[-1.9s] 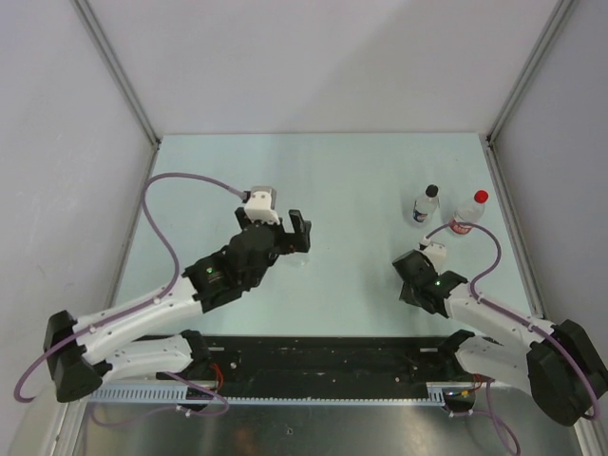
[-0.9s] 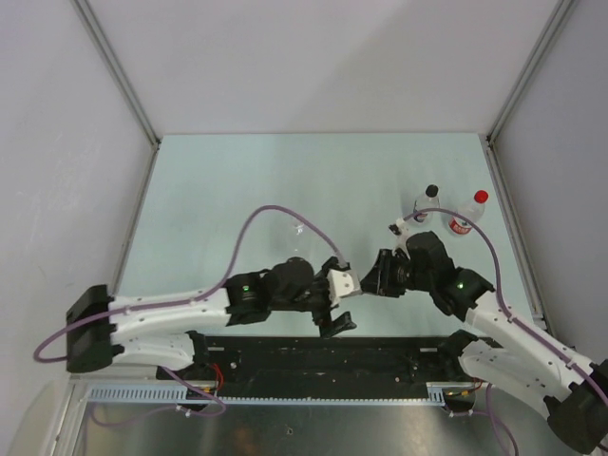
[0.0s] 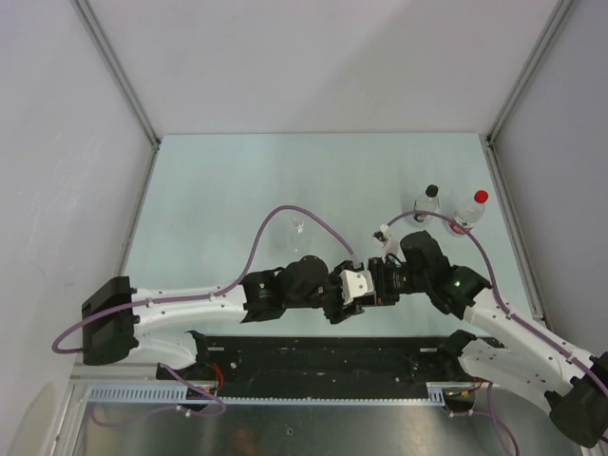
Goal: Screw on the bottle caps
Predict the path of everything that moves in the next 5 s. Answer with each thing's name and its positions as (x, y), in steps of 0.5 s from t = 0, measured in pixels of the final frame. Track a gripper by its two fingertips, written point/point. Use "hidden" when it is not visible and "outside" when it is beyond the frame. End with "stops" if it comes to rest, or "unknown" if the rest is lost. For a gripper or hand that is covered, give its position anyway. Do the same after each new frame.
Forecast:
blue and white bottle cap: hidden hidden hidden (342, 275) (336, 272) (333, 273) (332, 274) (330, 274) (333, 272) (341, 264) (348, 255)
robot's left gripper: (359, 286)/(364, 310) (358, 296)/(360, 307) (358, 289)/(361, 300) (344, 262)/(349, 274) (341, 260)/(346, 274) (342, 263)/(346, 276) (342, 263)/(346, 277) (339, 264)/(344, 277) (334, 251)/(347, 289) (285, 232)/(315, 259) (270, 246)/(299, 260)
robot's right gripper: (349, 304)/(352, 304) (349, 301)/(352, 300) (350, 294)/(361, 293) (361, 277)/(369, 269) (348, 264)/(349, 252) (336, 279)/(334, 267) (333, 276)/(330, 268) (330, 276)/(328, 271) (331, 276)/(329, 271) (347, 255)/(347, 251) (351, 252)/(353, 248)

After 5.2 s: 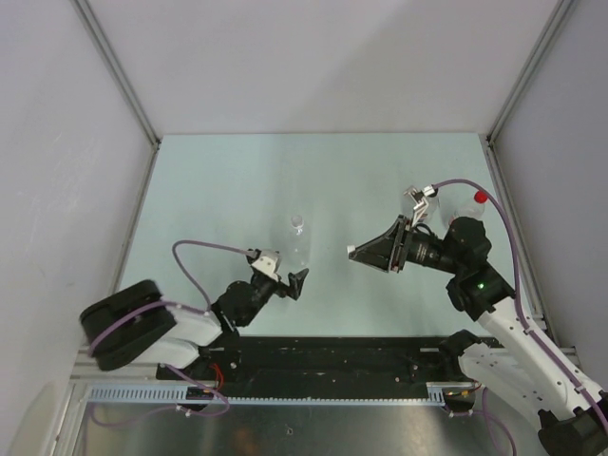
clear plastic bottle: (298, 244) (302, 240) (305, 235) (309, 231) (319, 230) (329, 240) (331, 300) (324, 322) (322, 314) stops
blue and white bottle cap: (351, 252) (355, 250) (358, 249) (361, 247) (377, 242) (387, 241) (364, 265) (349, 297) (346, 294) stops
robot's left gripper: (279, 251)/(307, 266) (288, 246)/(315, 260) (296, 239)/(316, 249) (309, 225)/(325, 239) (320, 153)/(326, 180) (331, 237)/(331, 258) (324, 322)/(316, 341) (318, 328)/(308, 347) (314, 319)/(307, 338) (314, 321)/(306, 339) (314, 325)/(305, 342)
robot's right gripper: (351, 253)/(353, 250) (351, 252)/(354, 249) (351, 250)/(353, 248) (359, 249)/(363, 246) (385, 244)/(392, 241) (384, 240)/(391, 234) (364, 267)/(367, 259) (349, 303)/(349, 293) (345, 296)/(348, 286) (347, 291)/(350, 282) (346, 302)/(348, 293)

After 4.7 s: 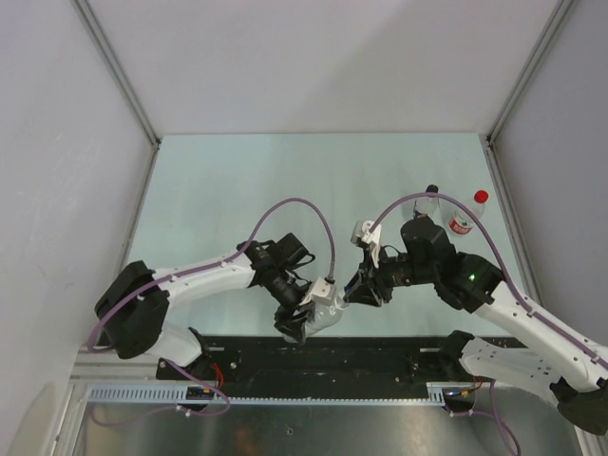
clear plastic bottle: (320, 315) (320, 313) (318, 308) (316, 302) (316, 300) (316, 300) (319, 301) (324, 297) (328, 293) stops
blue and white bottle cap: (343, 296) (342, 296) (340, 292) (339, 286) (338, 284) (338, 283) (341, 283) (344, 278) (345, 274) stops
robot's left gripper: (313, 325)/(305, 342) (314, 325)/(305, 342) (307, 318)/(300, 336) (307, 311)/(300, 328) (307, 308)/(300, 326) (306, 306)/(299, 324) (311, 308)/(304, 325) (322, 303)/(313, 320) (328, 301)/(318, 318) (337, 296)/(326, 313) (342, 296)/(330, 313)
robot's right gripper: (344, 298)/(347, 288) (346, 303)/(348, 293) (342, 301)/(346, 293) (337, 289)/(343, 281) (336, 286)/(342, 281) (337, 285)/(345, 282) (339, 285)/(347, 282) (342, 277)/(351, 274) (342, 275)/(352, 270) (337, 275)/(353, 266) (332, 276)/(355, 251)

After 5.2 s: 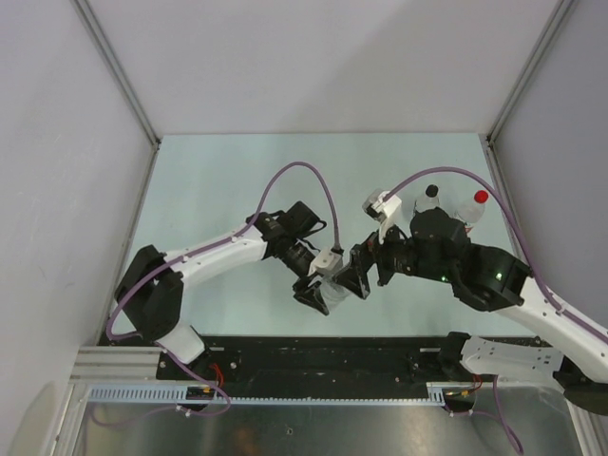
clear plastic bottle: (331, 291) (329, 295) (324, 300) (323, 291) (323, 282) (322, 273) (323, 267) (325, 262) (323, 267) (316, 287) (314, 300)
blue and white bottle cap: (345, 273) (343, 279) (336, 287) (337, 277) (338, 267) (339, 257) (340, 250) (342, 244) (336, 251) (326, 275) (323, 294)
robot's left gripper: (342, 296)/(329, 314) (337, 301)/(323, 319) (333, 305)/(319, 324) (333, 306)/(319, 325) (332, 307)/(318, 325) (331, 279)/(320, 298) (320, 274)/(313, 292) (329, 268)/(321, 287) (333, 273)/(322, 293) (328, 297)/(315, 317) (328, 304)/(313, 323)
robot's right gripper: (334, 277)/(356, 250) (366, 301)/(374, 260) (346, 315)/(343, 275) (338, 310)/(335, 274) (332, 299)/(331, 281) (330, 267)/(334, 255) (330, 249)/(339, 247) (316, 266)/(344, 254) (332, 280)/(354, 252) (337, 311)/(340, 269) (329, 313)/(326, 275)

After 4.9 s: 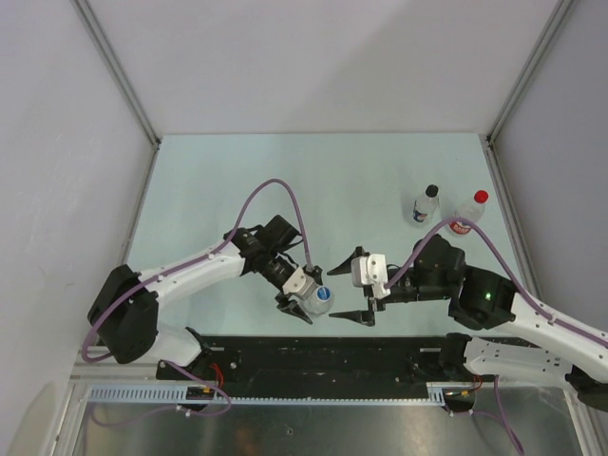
clear plastic bottle: (313, 300) (314, 300) (314, 300) (316, 285) (318, 265) (317, 257) (321, 251) (318, 266) (311, 294) (308, 302) (308, 301)
blue and white bottle cap: (323, 294) (324, 294) (325, 294) (329, 277) (335, 251) (336, 244) (338, 238) (331, 256) (322, 290) (320, 300) (321, 300)
robot's left gripper: (328, 304)/(313, 323) (327, 304)/(313, 323) (328, 303)/(313, 322) (330, 289)/(316, 309) (324, 264)/(315, 284) (316, 261)/(310, 280) (328, 257)/(321, 276) (328, 268)/(319, 288) (324, 300)/(310, 319) (323, 307)/(307, 325) (321, 307)/(305, 324)
robot's right gripper: (329, 313)/(327, 274) (323, 308)/(320, 279) (322, 304)/(320, 283) (323, 288)/(324, 275) (328, 252)/(336, 243) (328, 243)/(338, 242) (309, 267)/(341, 249) (320, 287)/(343, 252) (336, 316)/(339, 271) (323, 323)/(319, 290) (317, 313)/(315, 295)

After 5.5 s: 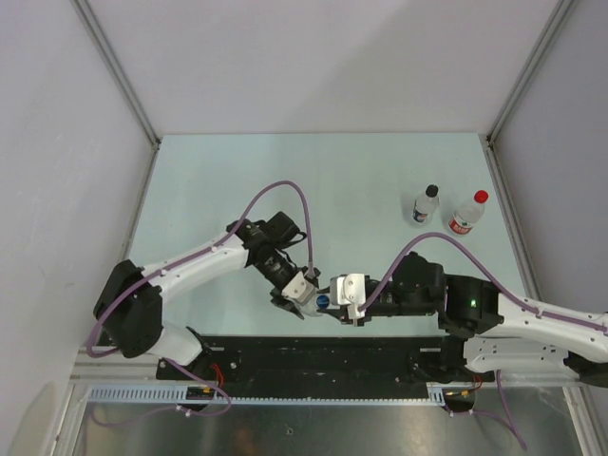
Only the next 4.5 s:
clear plastic bottle: (308, 300) (316, 271) (325, 241) (327, 238) (325, 256) (323, 272) (320, 285) (317, 298) (318, 291) (332, 257)
blue and white bottle cap: (322, 301) (334, 266) (345, 231) (347, 226) (345, 245) (343, 264) (341, 283) (338, 301) (339, 293) (350, 248)
robot's left gripper: (320, 300)/(305, 318) (323, 253)/(313, 273) (333, 237)/(324, 256) (338, 239)/(328, 258) (338, 256)/(328, 274) (330, 295)/(316, 312) (328, 298)/(314, 315) (328, 300)/(313, 317) (327, 294)/(312, 311) (341, 261)/(329, 278)
robot's right gripper: (318, 306)/(317, 292) (325, 254)/(333, 243) (341, 224)/(351, 220) (341, 222)/(353, 217) (319, 250)/(351, 221) (349, 314)/(353, 270) (343, 327)/(339, 289) (337, 313)/(335, 293) (335, 303)/(336, 290) (341, 255)/(349, 245)

